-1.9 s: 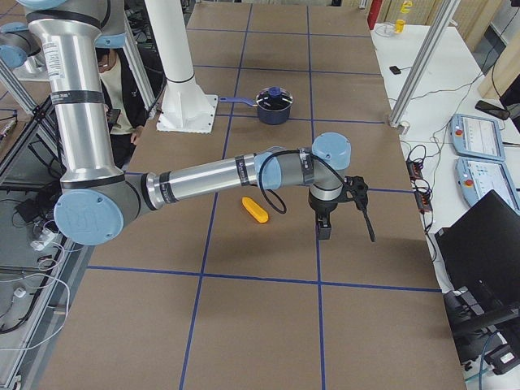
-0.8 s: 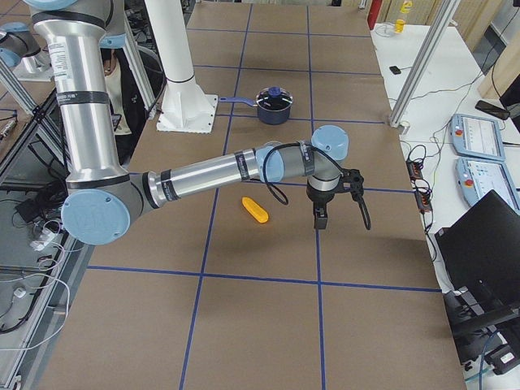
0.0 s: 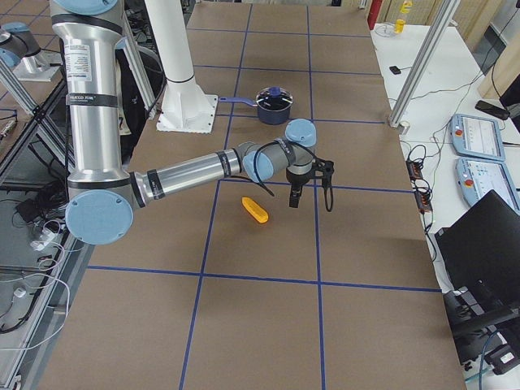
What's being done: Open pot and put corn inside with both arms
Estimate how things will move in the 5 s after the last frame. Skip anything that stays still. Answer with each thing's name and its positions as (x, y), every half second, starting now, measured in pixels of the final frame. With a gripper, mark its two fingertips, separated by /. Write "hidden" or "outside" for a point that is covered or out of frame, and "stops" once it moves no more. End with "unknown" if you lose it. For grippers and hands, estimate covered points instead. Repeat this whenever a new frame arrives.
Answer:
yellow corn cob: (255, 210) (255, 210) (255, 210) (255, 210) (254, 211) (254, 212) (255, 211) (256, 208) (263, 201) (273, 192) (285, 180)
robot's left gripper: outside (320, 4)/(319, 7) (320, 14)/(320, 17) (318, 24)/(320, 28) (313, 37)/(315, 41) (311, 41)/(312, 46) (310, 42)/(312, 47) (310, 42)/(311, 47) (310, 43)/(311, 48) (305, 52)/(306, 58) (294, 66)/(293, 72)
robot's right gripper: (299, 185)/(295, 206) (284, 187)/(278, 207) (270, 194)/(263, 213) (259, 197)/(252, 216) (256, 201)/(250, 219) (256, 203)/(250, 220) (256, 204)/(251, 218) (259, 203)/(255, 215) (261, 201)/(259, 209) (275, 189)/(272, 198) (293, 172)/(290, 180)

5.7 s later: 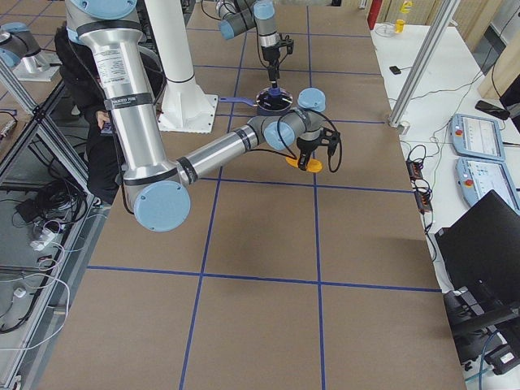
yellow corn cob: (304, 163) (304, 163) (304, 163) (305, 163) (305, 163) (305, 163) (307, 159) (310, 152) (311, 141) (306, 124) (300, 107)
glass lid with blue knob: (275, 97) (275, 97) (275, 97) (275, 97) (275, 97) (275, 97) (276, 95) (278, 88) (281, 80) (283, 68) (285, 58)
robot's left gripper: (277, 78)/(275, 87) (274, 80)/(271, 90) (275, 82)/(272, 93) (277, 84)/(273, 95) (278, 85)/(274, 96) (278, 86)/(274, 97) (278, 88)/(275, 96) (281, 84)/(278, 92) (285, 70)/(281, 77) (286, 61)/(282, 67) (291, 51)/(286, 56)
robot's right gripper: (306, 161)/(303, 169) (307, 161)/(304, 170) (307, 161)/(304, 169) (307, 161)/(305, 169) (307, 161)/(305, 169) (308, 161)/(305, 170) (308, 161)/(305, 169) (310, 157)/(307, 165) (315, 140)/(311, 148) (311, 123)/(308, 130) (303, 105)/(299, 111)

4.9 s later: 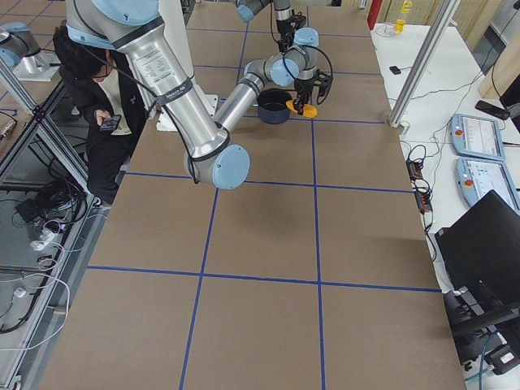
yellow corn cob: (301, 109) (294, 98) (285, 89) (274, 96) (273, 99) (274, 102) (274, 105) stops
glass lid with blue knob: (285, 58) (286, 53) (287, 48) (286, 48) (285, 48) stops
robot's left gripper: (291, 52)/(286, 58) (295, 47)/(290, 52) (292, 41)/(287, 46) (289, 39)/(284, 44) (287, 38)/(282, 43) (286, 37)/(281, 42) (286, 38)/(281, 43) (287, 41)/(282, 46) stops
robot's right gripper: (304, 108)/(300, 114) (298, 93)/(293, 99) (287, 89)/(283, 94) (276, 95)/(272, 99) (275, 100)/(272, 104) (278, 99)/(274, 105) (289, 91)/(281, 103) (297, 88)/(290, 101) stops

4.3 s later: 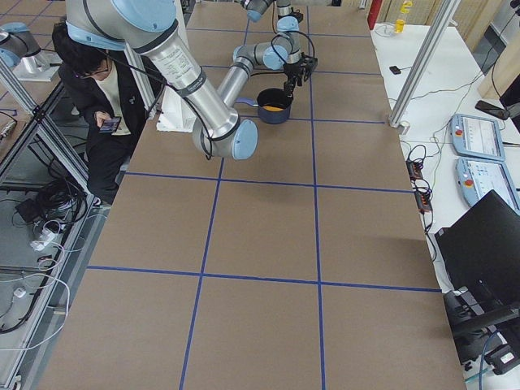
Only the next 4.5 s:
robot's left gripper: (289, 44)/(284, 48) (290, 44)/(284, 49) (291, 42)/(284, 47) (298, 28)/(292, 32) (303, 18)/(296, 22) (309, 1)/(301, 6) outside outside stops
robot's right gripper: (299, 87)/(291, 99) (299, 87)/(291, 99) (300, 86)/(292, 99) (304, 87)/(297, 100) (314, 103)/(309, 118) (324, 131)/(322, 150) (326, 174)/(328, 198) (319, 202)/(322, 228) (315, 202)/(317, 229) (312, 206)/(313, 234)

